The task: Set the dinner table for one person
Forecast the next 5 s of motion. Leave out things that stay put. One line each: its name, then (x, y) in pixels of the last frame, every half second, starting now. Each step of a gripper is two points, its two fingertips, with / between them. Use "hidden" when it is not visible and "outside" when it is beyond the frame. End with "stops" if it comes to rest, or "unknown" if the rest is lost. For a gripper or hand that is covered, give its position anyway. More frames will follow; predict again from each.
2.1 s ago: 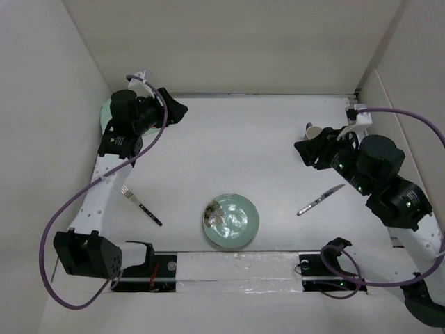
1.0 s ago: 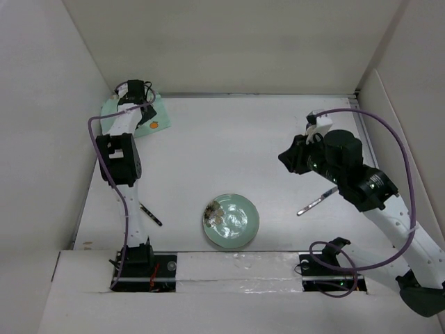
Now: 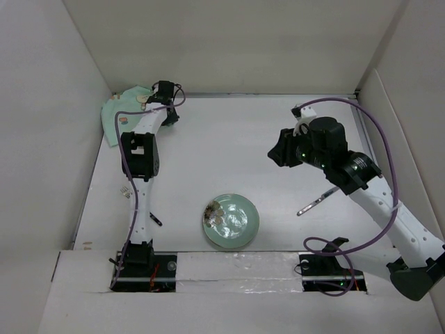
green cartoon placemat: (136, 115) (145, 117) (187, 126) (202, 133) (202, 134) (201, 134) (200, 132) (228, 112) (240, 152) (239, 150) (233, 147)
robot's left gripper: (169, 125)/(173, 123) (185, 128)/(187, 128) (234, 151)/(237, 151) (204, 134)/(214, 132) (182, 150)/(195, 146) (176, 152)/(189, 148) (173, 148)/(186, 144) (171, 128)/(185, 124) (196, 163)/(210, 162) (197, 173)/(208, 173) (187, 152)/(188, 151)
robot's right gripper: (268, 153)/(275, 151) (273, 145)/(280, 143) (276, 144)/(278, 144) (268, 147)/(272, 147) (241, 148)/(252, 149) (235, 152)/(243, 153) (219, 144)/(219, 144) (268, 48)/(268, 48) (294, 142)/(294, 142) (299, 136)/(299, 136) (295, 141)/(295, 141)

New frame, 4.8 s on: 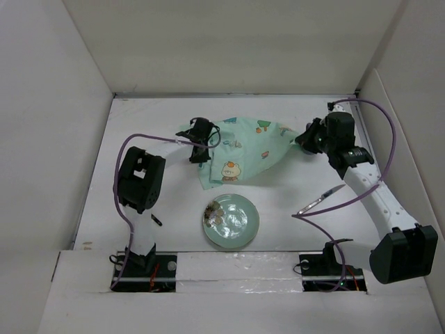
green cartoon placemat: (236, 148) (227, 146) (227, 146) (229, 146) (223, 141) (220, 123) (219, 91) (223, 126) (228, 143) (230, 149) (232, 153)
robot's left gripper: (200, 161)/(202, 161) (166, 145)/(176, 143) (154, 172)/(164, 168) (163, 168)/(168, 166) (164, 142)/(165, 141) (148, 71)/(150, 70) (136, 64)/(137, 63) (160, 150)/(161, 149) (164, 169)/(165, 168) (164, 179)/(165, 178) (160, 183)/(165, 179)
robot's right gripper: (296, 138)/(296, 138) (289, 156)/(289, 156) (287, 163)/(287, 163) (288, 164)/(288, 164) (289, 152)/(289, 152) (293, 97)/(293, 97) (294, 56)/(294, 56) (288, 144)/(288, 144) (292, 164)/(292, 164) (299, 173)/(299, 173) (299, 180)/(299, 180)

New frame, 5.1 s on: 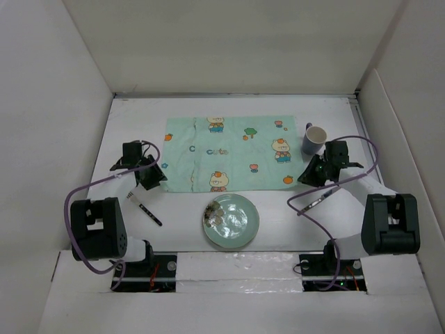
green plate: (231, 221) (231, 221) (231, 221) (231, 220) (231, 209) (231, 155) (231, 144) stops
robot's left gripper: (159, 183)/(166, 179) (157, 150)/(159, 149) (167, 126)/(172, 124) (167, 92)/(177, 92) (181, 108)/(197, 110) (211, 112)/(231, 117) (225, 74)/(254, 77) (223, 36)/(242, 28) (219, 32)/(233, 21) (225, 32)/(235, 25) (217, 63)/(231, 61)
robot's right gripper: (298, 179)/(301, 181) (293, 163)/(293, 163) (255, 218)/(266, 218) (246, 217)/(251, 218) (253, 208)/(253, 208) (249, 146)/(249, 146) (248, 148)/(248, 148) (241, 147)/(254, 158) (258, 125)/(267, 130) (328, 120)/(341, 129) (330, 134)/(345, 145)

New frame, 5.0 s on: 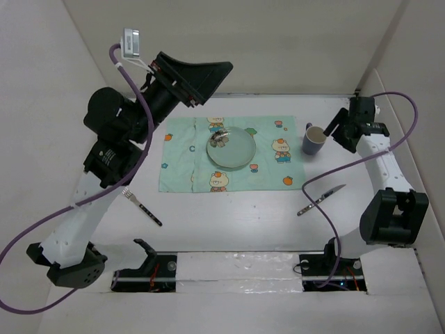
blue-grey mug: (314, 138) (314, 138) (318, 132) (291, 103) (285, 112) (284, 116) stops
table knife: (321, 200) (321, 200) (321, 200) (321, 200) (321, 200) (321, 200) (321, 200) (321, 200) (321, 200) (322, 197) (320, 175)
robot's left gripper: (217, 63)/(231, 62) (214, 145)/(227, 144) (209, 149)/(215, 150) (212, 146)/(225, 147) (214, 145)/(227, 147) (213, 145)/(227, 147) (215, 145)/(225, 147) (209, 153)/(213, 153) (205, 161)/(210, 163) stops
robot's right gripper: (330, 134)/(345, 145) (321, 142)/(330, 149) (329, 137)/(330, 137) (304, 105)/(304, 106) (296, 114)/(297, 115) (294, 117)/(297, 119) (302, 105)/(302, 105) (322, 178)/(328, 185) (312, 195)/(318, 202) (315, 201)/(317, 202) (324, 171)/(324, 171)

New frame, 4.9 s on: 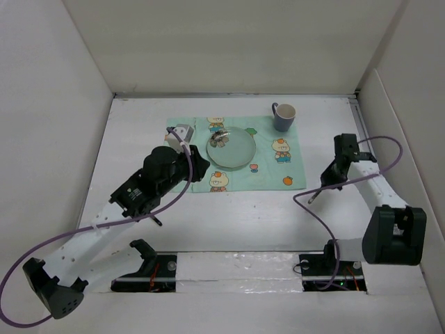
table knife: (327, 183) (280, 132) (267, 150) (265, 153) stops
black-handled fork: (141, 206) (141, 206) (141, 206) (141, 206) (141, 206) (141, 206) (142, 205) (153, 190) (181, 150) (193, 147) (197, 153)
robot's left gripper: (204, 161)/(209, 162) (193, 145)/(201, 144) (156, 155)/(160, 152) (145, 186)/(156, 175) (136, 208)/(144, 199) (137, 213)/(146, 203) (141, 209)/(148, 202) (145, 207)/(147, 205) (166, 135)/(169, 134) (192, 151)/(195, 151) (195, 153)/(198, 154)
robot's right gripper: (325, 185)/(325, 185) (281, 138)/(281, 138) (268, 156)/(268, 156) (262, 157)/(268, 157) (254, 139)/(264, 139) (249, 157)/(259, 155) (250, 157)/(260, 155) (260, 153)/(270, 152) (267, 153)/(277, 153) (280, 164)/(290, 164) (285, 170)/(296, 172)

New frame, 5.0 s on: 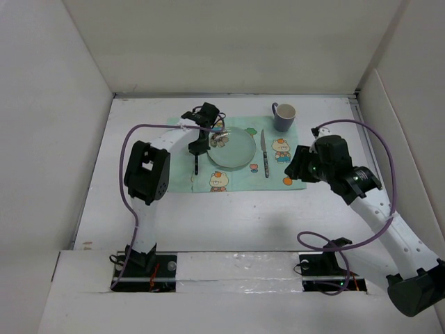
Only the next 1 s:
robot's left gripper: (196, 154)/(198, 154) (195, 158)/(199, 158) (186, 143)/(200, 143)
robot's right gripper: (285, 170)/(296, 172) (286, 170)/(297, 172) (292, 162)/(296, 163)

